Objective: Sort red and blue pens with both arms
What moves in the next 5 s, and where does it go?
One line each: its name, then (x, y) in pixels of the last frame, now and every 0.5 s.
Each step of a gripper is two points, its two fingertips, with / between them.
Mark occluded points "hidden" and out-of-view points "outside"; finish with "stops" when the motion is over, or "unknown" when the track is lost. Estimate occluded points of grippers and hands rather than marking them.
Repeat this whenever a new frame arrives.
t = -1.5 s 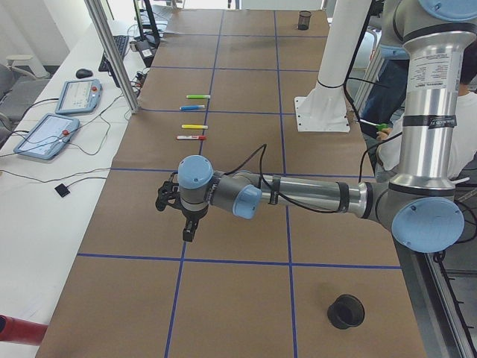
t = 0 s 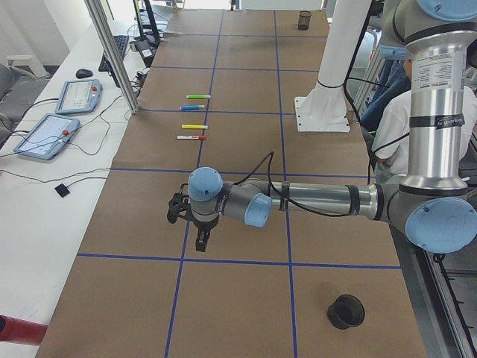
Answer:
robot's left gripper: (203, 246)/(209, 222) (200, 239)/(206, 215) (200, 230)/(206, 205) (201, 222)/(207, 198) (191, 191)/(198, 172) (188, 149)/(194, 135) (182, 135)/(187, 124) (184, 137)/(188, 127) (188, 136)/(191, 127) (187, 140)/(191, 131) (185, 141)/(188, 132)
robot's right gripper: (231, 12)/(230, 6) (233, 13)/(232, 7) (233, 13)/(233, 7) (234, 14)/(233, 8) (233, 17)/(233, 11) (233, 22)/(232, 16) stops

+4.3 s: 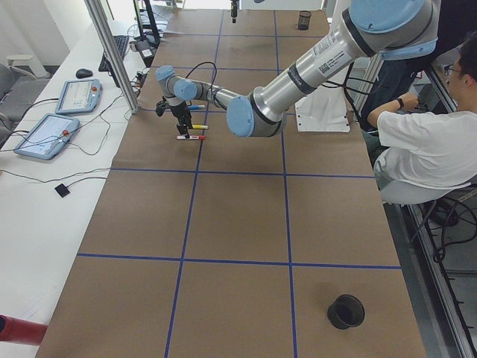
red-capped white pen: (191, 137) (191, 137) (191, 137) (191, 137) (190, 135) (190, 134) (193, 138) (200, 152) (213, 187) (220, 220) (239, 244)
robot's left gripper: (188, 139)/(191, 130) (185, 141)/(189, 132) (185, 142)/(188, 134) (187, 140)/(188, 136) (187, 140)/(187, 138) (186, 134)/(186, 132) (187, 137)/(188, 134) (199, 158)/(199, 155) (214, 192)/(213, 188) (217, 225)/(217, 221) (227, 245)/(226, 240)
robot's right gripper: (234, 24)/(232, 19) (234, 25)/(233, 19) (234, 25)/(233, 19) (234, 25)/(233, 19) (234, 25)/(233, 19) (232, 25)/(230, 19) (225, 27)/(224, 21) (219, 31)/(219, 25) stops

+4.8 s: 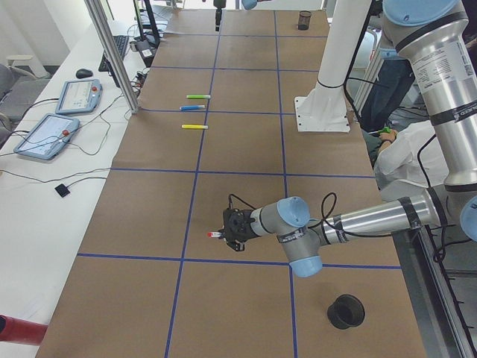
red-capped white pen: (221, 235) (258, 254) (294, 273) (325, 289) (343, 300) (357, 309) (349, 311) (344, 314) (344, 315) hidden hidden
robot's left gripper: (220, 237)/(220, 233) (244, 258)/(244, 253) (290, 278)/(289, 272) (332, 301)/(331, 294) (354, 311)/(353, 305) (353, 311)/(352, 305) (346, 312)/(345, 305) (348, 320)/(344, 297) (342, 320)/(337, 287) (276, 302)/(278, 270) (203, 274)/(207, 242)
robot's right gripper: (217, 33)/(217, 27) (217, 33)/(218, 27) (217, 33)/(218, 27) (217, 35)/(218, 28) (218, 35)/(218, 29) (218, 36)/(218, 30) (217, 36)/(218, 30) (218, 36)/(218, 30) (215, 38)/(216, 31) (211, 44)/(213, 38) (209, 53)/(212, 46)

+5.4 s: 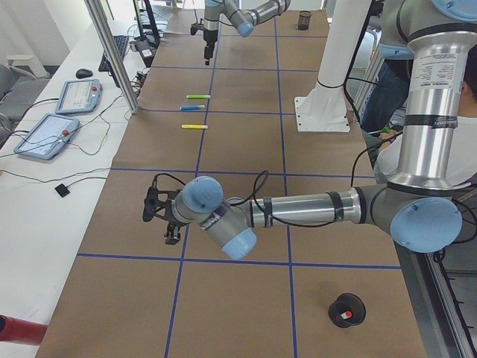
blue pen: (192, 107) (192, 107) (192, 107) (192, 107) (192, 107) (192, 107) (192, 107) (192, 107) (191, 107) (191, 102) (196, 88)
robot's left gripper: (167, 236)/(172, 208) (166, 206)/(170, 183) (176, 204)/(179, 182) (179, 199)/(182, 177) (183, 199)/(186, 177) (188, 198)/(191, 176) (188, 197)/(192, 175) (190, 196)/(193, 174) stops
robot's right gripper: (207, 66)/(210, 59) (197, 82)/(200, 75) (194, 96)/(195, 87) (197, 105)/(197, 95) (198, 107)/(197, 99) (199, 110)/(198, 102) (196, 111)/(195, 104) (194, 111)/(193, 105) (193, 109)/(193, 107) (189, 107)/(188, 105) (194, 93)/(194, 91)

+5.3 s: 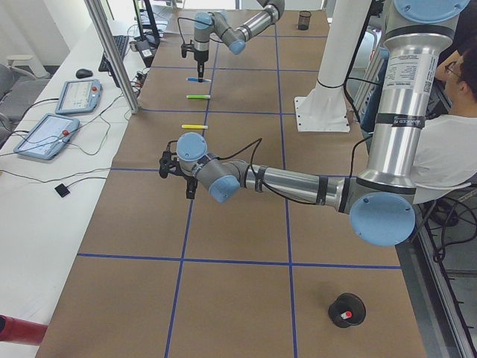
blue pen: (199, 80) (198, 67) (197, 55) (200, 43) (212, 32) (224, 21) (245, 11) (269, 7) (288, 9) (297, 10) (297, 10)
robot's right gripper: (201, 81)/(201, 80) (208, 65)/(208, 63) (201, 57)/(201, 55) (198, 46)/(198, 44) (206, 31)/(206, 29) (224, 20)/(224, 19) (249, 11)/(249, 11) (275, 11)/(274, 11) (293, 13)/(292, 12) (297, 14)/(297, 13) (297, 13)/(296, 13)

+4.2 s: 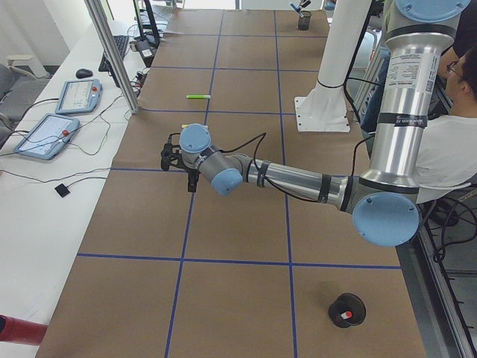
blue pen: (297, 10) (297, 10) (297, 9) (297, 7) (298, 7) (300, 7) (301, 7) (304, 17) stops
robot's right gripper: (296, 13)/(295, 12) (297, 14)/(297, 13) (296, 13)/(295, 12) (297, 11)/(296, 10) (300, 11)/(299, 10) (300, 11)/(300, 10) (301, 11)/(301, 10) (301, 12)/(300, 9) (299, 12)/(297, 6) (272, 1)/outside outside

